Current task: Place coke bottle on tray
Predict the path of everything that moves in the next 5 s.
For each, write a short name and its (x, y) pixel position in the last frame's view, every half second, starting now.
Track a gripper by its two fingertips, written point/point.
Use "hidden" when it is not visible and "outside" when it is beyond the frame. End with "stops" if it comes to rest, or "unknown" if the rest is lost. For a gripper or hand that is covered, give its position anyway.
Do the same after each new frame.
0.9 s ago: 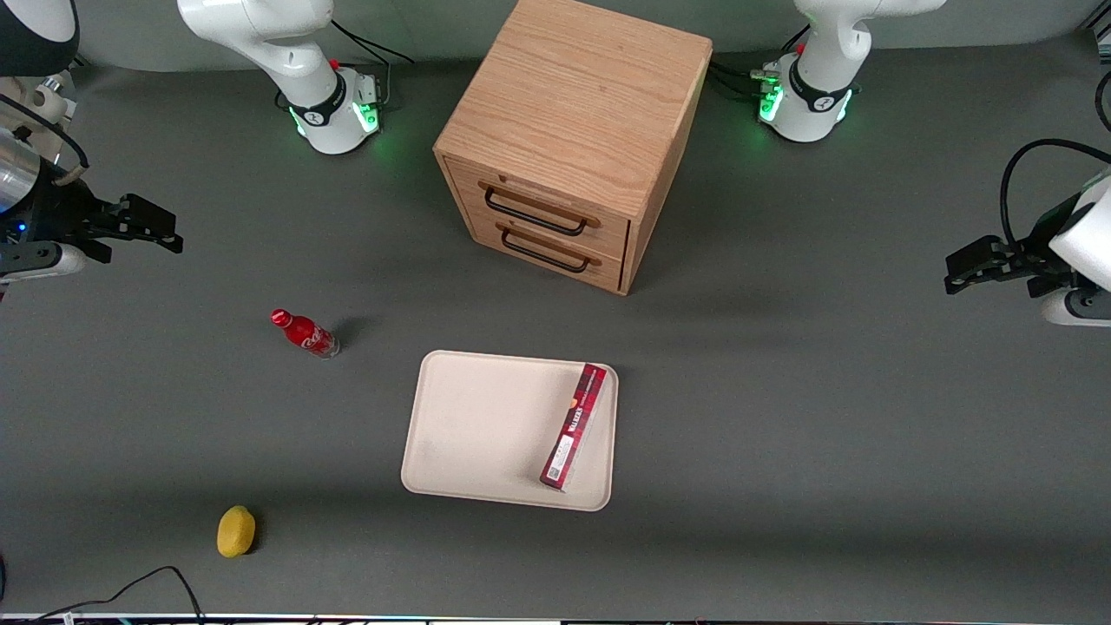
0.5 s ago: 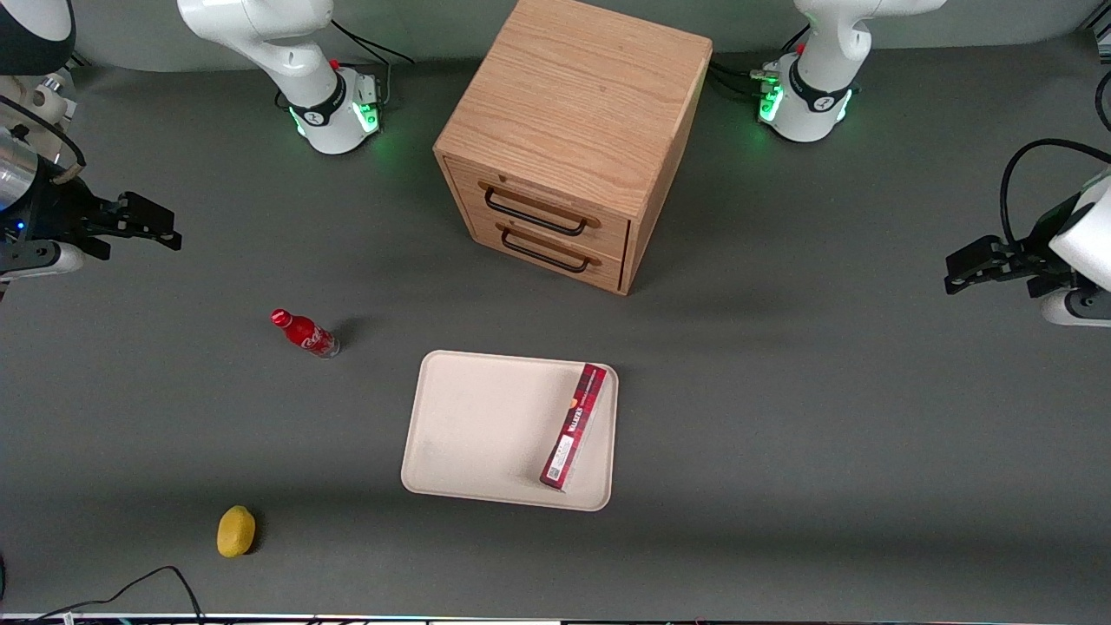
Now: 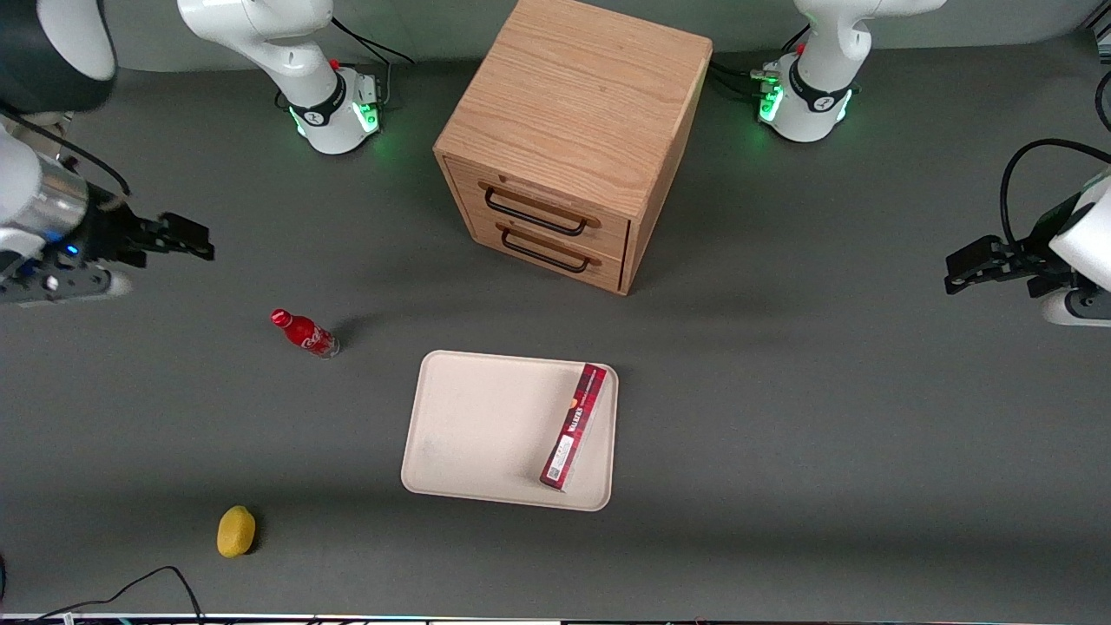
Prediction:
red coke bottle: (307, 333) (307, 333) (307, 333) (307, 333) (307, 333) (284, 313) (206, 261) (233, 288) (343, 361) (416, 415) (419, 433)
gripper: (148, 261)/(210, 254) (233, 330)/(286, 323) (262, 330)/(310, 324) (270, 324)/(308, 319) (281, 321)/(297, 319) (257, 302)/(273, 300) (160, 241)/(182, 238) (183, 273)/(205, 273) (319, 355)/(339, 358) (397, 403)/(414, 407) (399, 430)/(416, 434)

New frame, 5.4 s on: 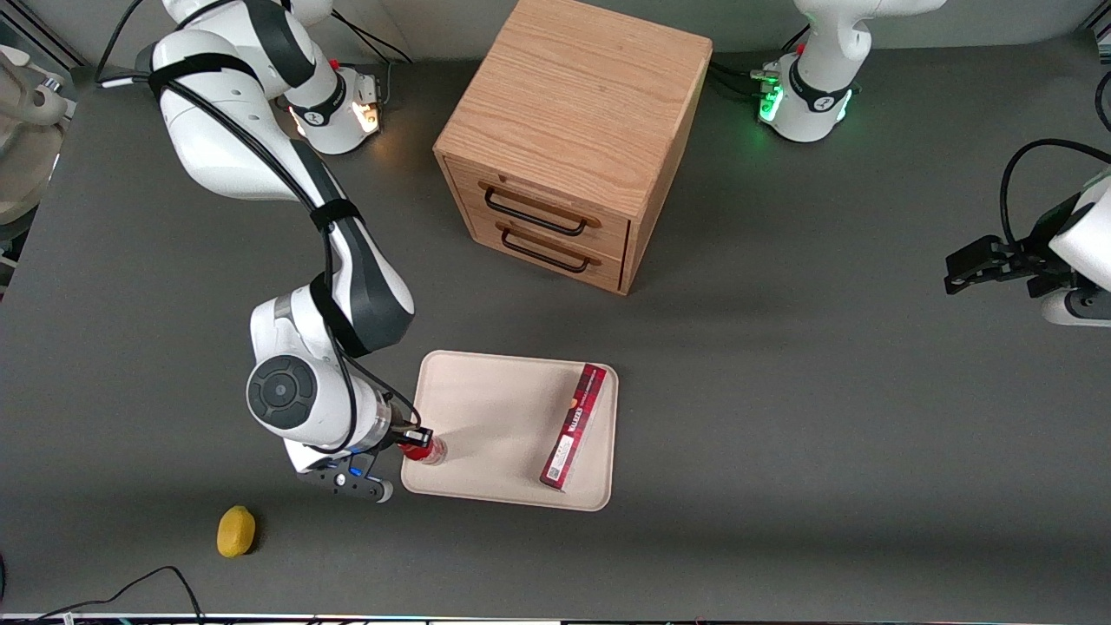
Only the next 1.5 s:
gripper: (399, 432)/(419, 438) (360, 404)/(413, 418) (248, 289)/(311, 293) (119, 193)/(185, 189)

